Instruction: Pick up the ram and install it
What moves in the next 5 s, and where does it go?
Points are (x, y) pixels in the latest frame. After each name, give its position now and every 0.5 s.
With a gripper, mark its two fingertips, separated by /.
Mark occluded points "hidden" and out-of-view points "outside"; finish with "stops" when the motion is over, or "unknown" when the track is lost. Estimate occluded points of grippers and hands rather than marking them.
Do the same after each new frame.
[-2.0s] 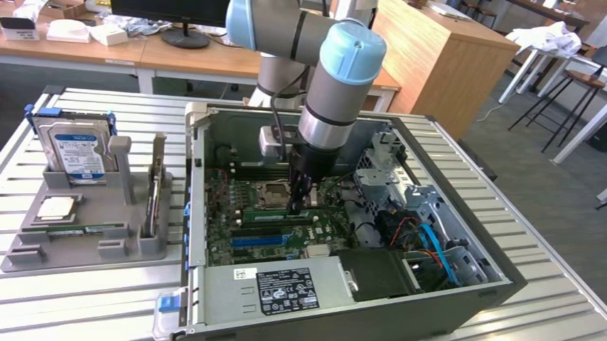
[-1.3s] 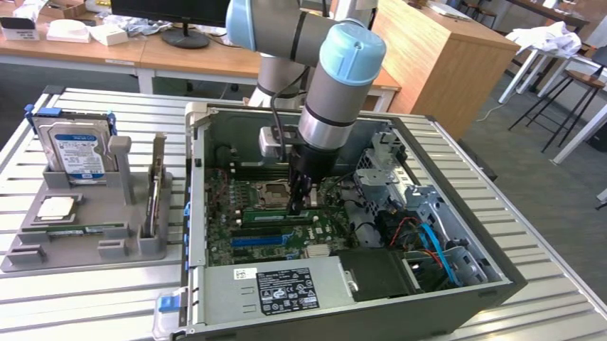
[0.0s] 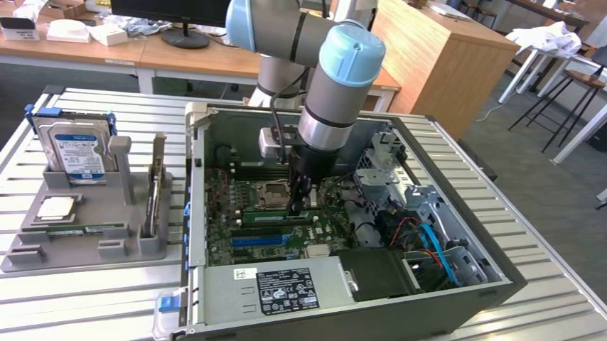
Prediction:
gripper: (291, 212)/(292, 213) (291, 211)/(292, 214) (291, 210)/(292, 216) (291, 209)/(292, 216) (291, 207)/(293, 213) (293, 203)/(294, 209) (294, 199)/(296, 205) (295, 194)/(297, 200) (297, 189)/(298, 196) (298, 184)/(300, 191) (300, 178)/(302, 184)

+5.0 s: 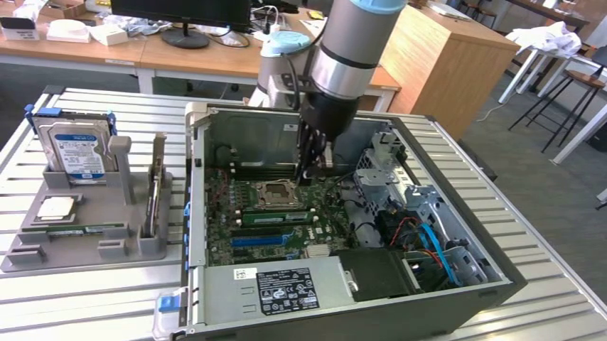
gripper: (300, 178)/(302, 184) (302, 171)/(304, 177) (304, 164)/(306, 170) (306, 158)/(308, 164) (307, 154)/(309, 160) stops

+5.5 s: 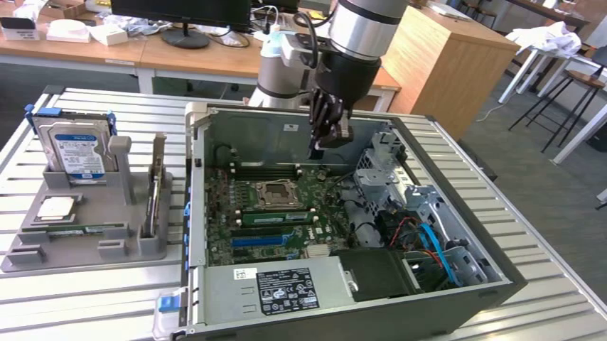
gripper: (313, 157)/(313, 157) (318, 157)/(318, 157) (323, 157)/(323, 157) (326, 157)/(326, 157) (327, 157)/(327, 157) (327, 158)/(327, 158) (326, 159)/(326, 160) (325, 162)/(325, 162) (325, 163)/(325, 163) stops

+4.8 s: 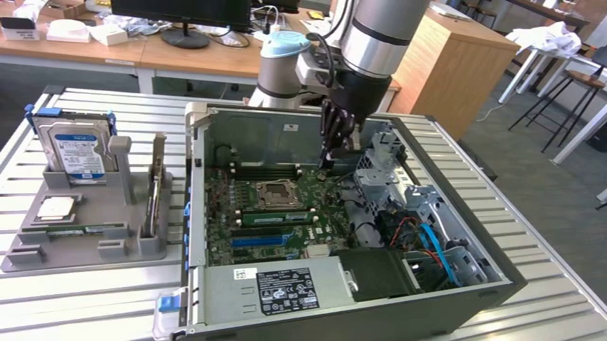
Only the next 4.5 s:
gripper: (324, 166)/(324, 166) (323, 168)/(323, 169) (322, 171)/(322, 171) (321, 173)/(321, 173) (321, 174)/(321, 175) (320, 176)/(320, 176) (320, 177)/(320, 177) stops

